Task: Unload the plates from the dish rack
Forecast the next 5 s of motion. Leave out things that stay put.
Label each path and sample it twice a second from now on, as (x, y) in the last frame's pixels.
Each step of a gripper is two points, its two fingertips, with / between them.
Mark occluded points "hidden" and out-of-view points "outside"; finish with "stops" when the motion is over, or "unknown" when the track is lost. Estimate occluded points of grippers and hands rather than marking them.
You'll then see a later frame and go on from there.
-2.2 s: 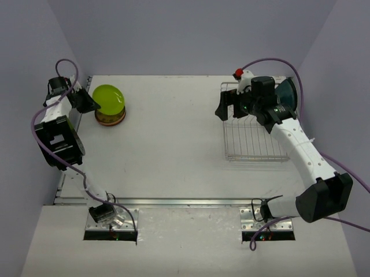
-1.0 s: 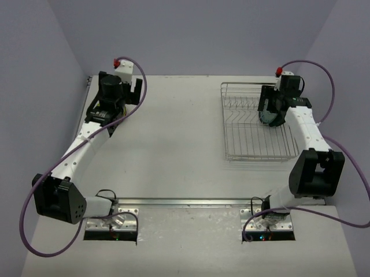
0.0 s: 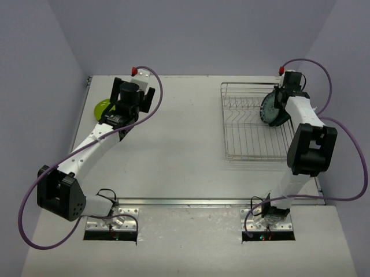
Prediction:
blue patterned round plate: (270, 107) (266, 84) (209, 114) (190, 114) (131, 90) (109, 105) (109, 110) hidden hidden hidden hidden
robot's left gripper: (121, 91)/(142, 99) (138, 87)/(157, 96) (176, 104)/(185, 113) (185, 116)/(185, 116) (119, 96)/(119, 96) (94, 114)/(94, 114) (84, 119)/(100, 111) (106, 80)/(130, 84) (116, 89)/(139, 94) (117, 90)/(139, 95) (118, 87)/(141, 92)
robot's right gripper: (280, 105)/(280, 105) (288, 72)/(288, 72) (220, 110)/(220, 110) (214, 113)/(215, 112) (216, 108)/(232, 102) (221, 108)/(238, 103) (225, 106)/(244, 102) (275, 98)/(286, 99) (276, 118)/(285, 121) (276, 122)/(283, 125) (277, 119)/(284, 122)

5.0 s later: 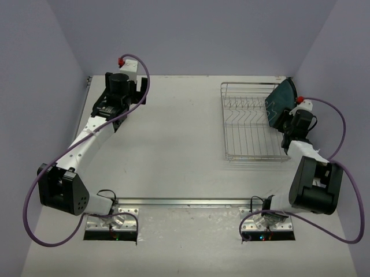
dark teal square plate: (280, 103) (280, 103) (280, 101) (281, 100) (279, 99) (274, 99) (274, 99) (274, 100) (274, 100) (275, 96) (278, 80)
robot's right gripper: (277, 119)/(284, 122) (277, 116)/(285, 119) (278, 112)/(286, 115) (278, 109)/(291, 111) (279, 108)/(288, 109) (274, 109)/(279, 109) (274, 104)/(288, 104) (274, 70)/(287, 66) (271, 97)/(280, 94) (278, 97)/(280, 96) (284, 80)/(286, 80)

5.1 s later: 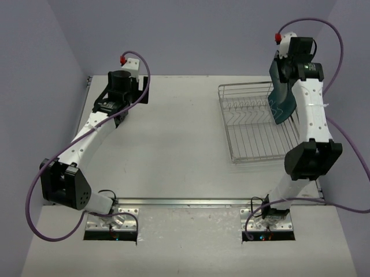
dark teal square plate: (279, 78) (236, 90) (219, 96) (210, 95) (192, 102) (167, 100) (170, 107) stops
robot's left gripper: (122, 88)/(144, 92) (160, 112)/(170, 115) (188, 114)/(191, 115) (198, 104)/(198, 104) (174, 96)/(174, 96) (162, 110)/(163, 109) (161, 108)/(164, 106) (153, 106)/(161, 104) (151, 114)/(157, 113) (155, 120)/(160, 120) (139, 90)/(158, 93)
robot's right gripper: (286, 76)/(288, 76) (246, 88)/(248, 88) (227, 92)/(228, 92) (218, 98)/(218, 98) (227, 92)/(232, 102) (239, 92)/(245, 103) (239, 94)/(245, 105) (240, 96)/(246, 106) (243, 93)/(253, 101) (246, 92)/(258, 99) (276, 71)/(299, 69)

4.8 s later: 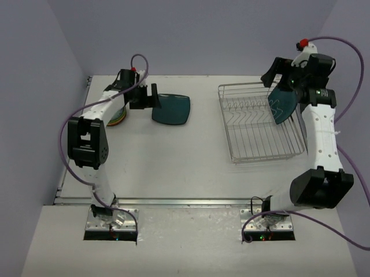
dark teal square plate: (283, 100) (283, 100) (283, 100) (282, 100) (286, 101) (290, 100) (286, 74) (239, 93) (216, 102) (211, 103) (195, 96)
robot's left gripper: (146, 107)/(161, 107) (144, 90)/(163, 96) (143, 99)/(161, 106) (143, 99)/(162, 105) (143, 99)/(162, 105) (144, 99)/(163, 104) (144, 97)/(163, 101) (168, 115)/(175, 115) (197, 124)/(201, 122) (203, 115)/(203, 115) (183, 102)/(184, 102)
robot's right gripper: (263, 77)/(283, 80) (278, 92)/(298, 87) (284, 97)/(301, 92) (289, 97)/(291, 96) (293, 98)/(295, 98) (297, 98)/(299, 98) (296, 71)/(298, 70) (250, 88)/(251, 89) (229, 98)/(229, 99) (221, 102)/(221, 102) (221, 101)/(228, 110)

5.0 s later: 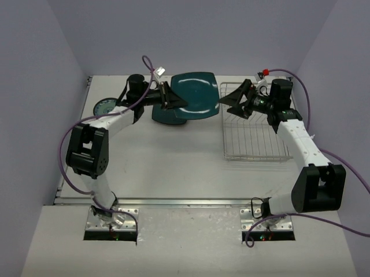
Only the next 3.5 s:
dark teal square plate: (195, 96) (168, 99) (168, 102) (168, 104) (167, 106) (168, 107) stops
robot's left gripper: (187, 104)/(187, 104) (159, 103)/(160, 103) (161, 107)/(162, 107) (161, 108)/(163, 106) (155, 109)/(165, 104) (155, 108)/(167, 107) (147, 101)/(162, 102) (135, 77)/(155, 81)
robot's right gripper: (220, 100)/(227, 110) (230, 100)/(239, 109) (231, 102)/(239, 110) (231, 102)/(239, 111) (230, 104)/(239, 113) (230, 105)/(239, 114) (230, 106)/(239, 114) (241, 107)/(258, 109)

